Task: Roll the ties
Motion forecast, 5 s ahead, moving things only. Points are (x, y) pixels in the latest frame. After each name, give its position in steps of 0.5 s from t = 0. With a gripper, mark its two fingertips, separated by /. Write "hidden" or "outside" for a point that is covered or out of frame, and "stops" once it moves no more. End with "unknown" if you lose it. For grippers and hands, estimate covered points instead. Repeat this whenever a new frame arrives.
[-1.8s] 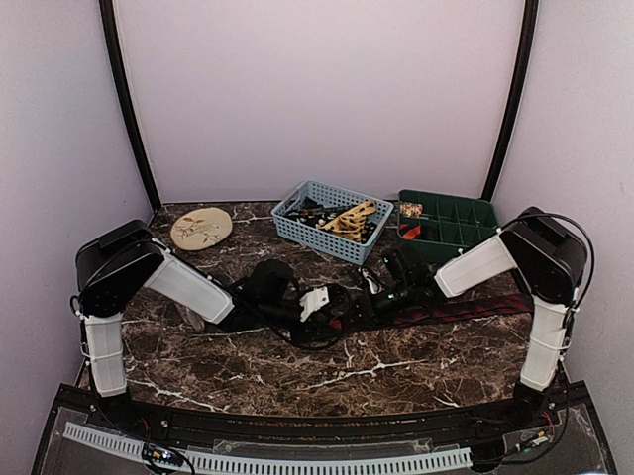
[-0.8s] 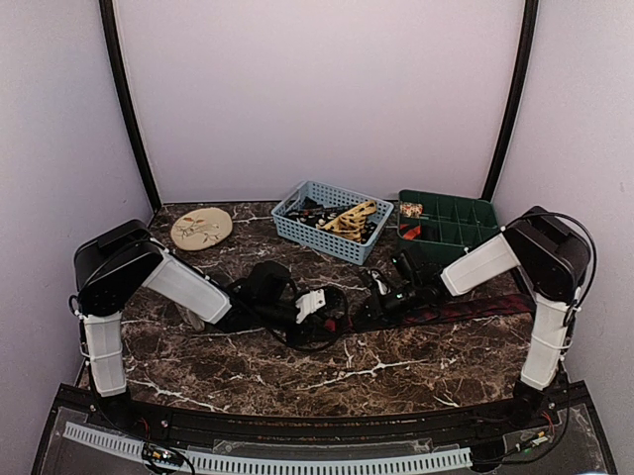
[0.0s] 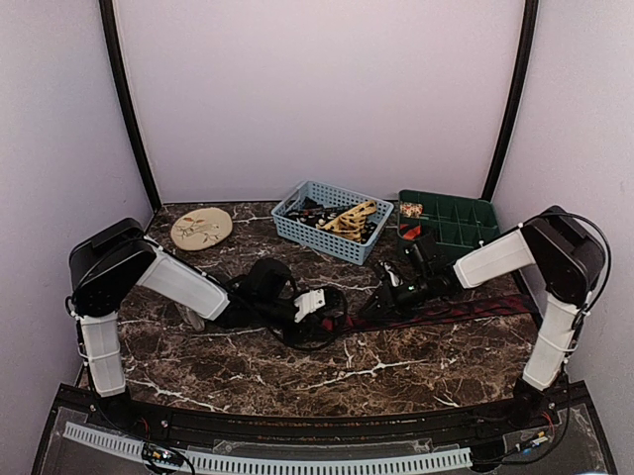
robot's left gripper: (329, 323)/(330, 334) (329, 324)/(330, 334) (329, 323)/(330, 334) (341, 313)/(342, 325) (337, 321)/(339, 332) (337, 322)/(338, 332) (337, 321)/(339, 333) (327, 304)/(333, 333) (314, 286)/(326, 321) (335, 319)/(340, 341) (334, 329)/(335, 338)
robot's right gripper: (360, 315)/(364, 317) (345, 318)/(350, 321) (344, 323)/(344, 323) (337, 325)/(337, 325) (341, 321)/(345, 324) (339, 315)/(344, 318) (338, 321)/(338, 321) (341, 325)/(341, 325) (345, 325)/(345, 325) (346, 326)/(346, 326) (343, 322)/(348, 325)

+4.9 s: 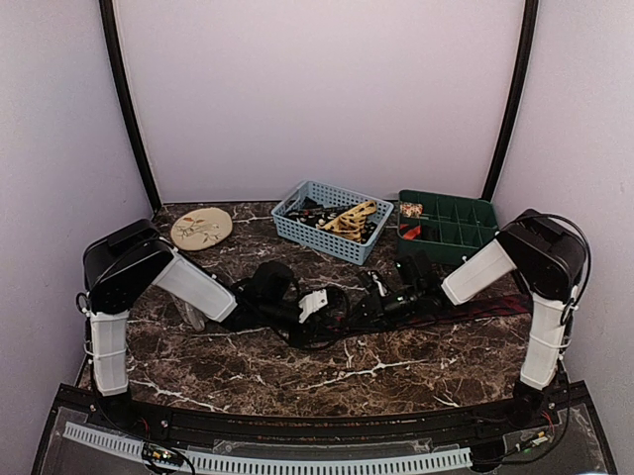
robot's left gripper: (335, 328)/(336, 336) (331, 332)/(331, 340) (331, 332)/(331, 340) (319, 330)/(321, 351) (325, 331)/(327, 343) (342, 323)/(344, 334) (342, 322)/(344, 335) (343, 323)/(345, 333) (341, 327)/(342, 335) stops

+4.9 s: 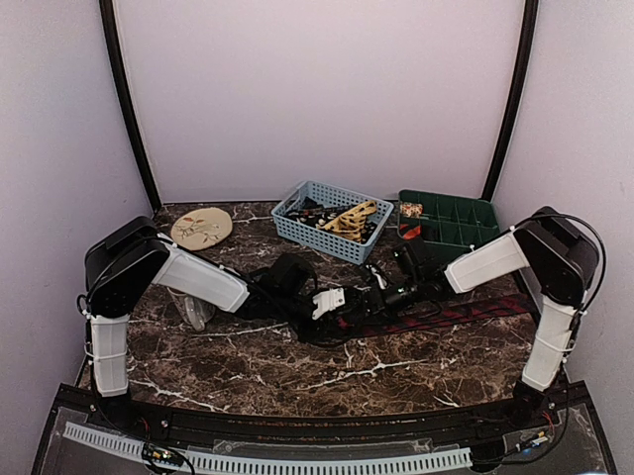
robot's left gripper: (340, 327)/(341, 335) (329, 325)/(334, 354) (350, 321)/(356, 342) (329, 332)/(331, 340) (328, 332)/(331, 342) (315, 329)/(320, 347) (329, 332)/(331, 342) (343, 324)/(346, 335) (342, 324)/(345, 333) (342, 324)/(344, 332) (339, 318)/(345, 337)
robot's right gripper: (347, 321)/(347, 321) (359, 330)/(359, 330) (360, 329)/(360, 329) (347, 331)/(349, 332) (339, 332)/(339, 332) (340, 333)/(340, 333) (341, 333)/(341, 333) (343, 331)/(343, 331) (352, 320)/(358, 324) (345, 318)/(350, 321) (351, 322)/(351, 322)

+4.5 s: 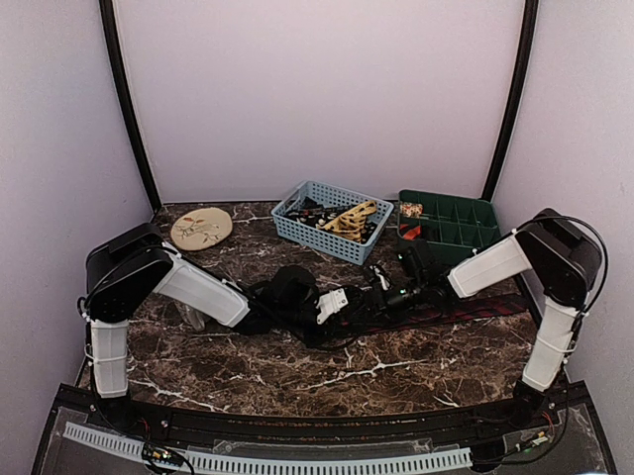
robot's left gripper: (342, 324)/(344, 332) (338, 318)/(345, 338) (331, 326)/(338, 351) (348, 319)/(355, 341) (343, 327)/(345, 335) (337, 328)/(339, 335) (335, 326)/(339, 339) (311, 316)/(325, 350) (335, 314)/(348, 344) (354, 324)/(357, 332) (341, 327)/(343, 334)
robot's right gripper: (346, 319)/(349, 322) (351, 322)/(351, 322) (361, 327)/(361, 327) (360, 328)/(360, 328) (357, 321)/(363, 324) (344, 320)/(350, 323) (344, 325)/(344, 325) (359, 327)/(359, 327) (360, 327)/(360, 327) (359, 324)/(362, 326) (349, 316)/(356, 320)

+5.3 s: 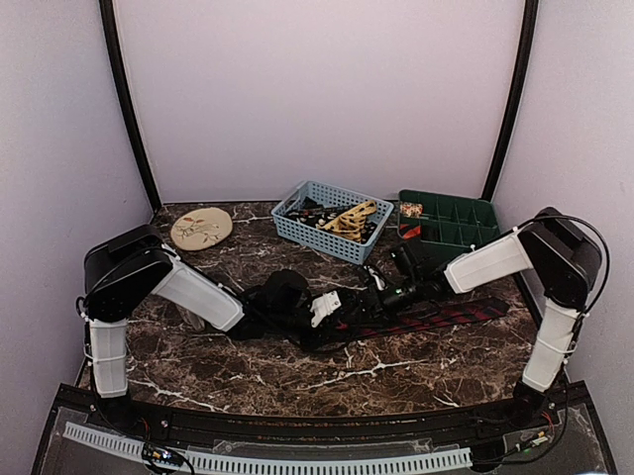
red and navy striped tie: (422, 318) (421, 319) (424, 319) (423, 319) (421, 319) (419, 320) (412, 324) stops
robot's left gripper: (340, 327)/(343, 334) (337, 322)/(343, 341) (333, 322)/(344, 346) (356, 322)/(360, 332) (349, 324)/(352, 333) (347, 325)/(350, 334) (331, 326)/(339, 350) (345, 322)/(355, 342) (346, 328)/(350, 338) stops
robot's right gripper: (342, 321)/(349, 324) (348, 324)/(348, 324) (364, 327)/(364, 327) (362, 325)/(364, 326) (354, 316)/(362, 320) (352, 322)/(352, 322) (355, 331)/(355, 331) (360, 331)/(360, 331) (360, 325)/(365, 328) (346, 317)/(353, 321) (350, 324)/(350, 324)

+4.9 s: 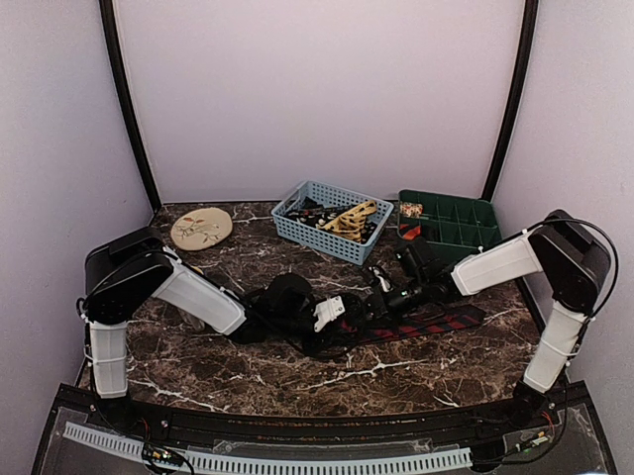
robot's left gripper: (343, 329)/(346, 338) (331, 326)/(339, 349) (343, 326)/(353, 349) (358, 331)/(361, 341) (348, 332)/(351, 342) (349, 333)/(352, 342) (345, 326)/(352, 350) (342, 330)/(352, 355) (360, 328)/(370, 356) (362, 329)/(370, 349) (352, 334)/(359, 358)
robot's right gripper: (350, 324)/(350, 324) (360, 332)/(360, 332) (367, 334)/(367, 334) (365, 333)/(365, 333) (360, 316)/(369, 320) (355, 327)/(355, 327) (362, 335)/(362, 335) (369, 338)/(369, 338) stops

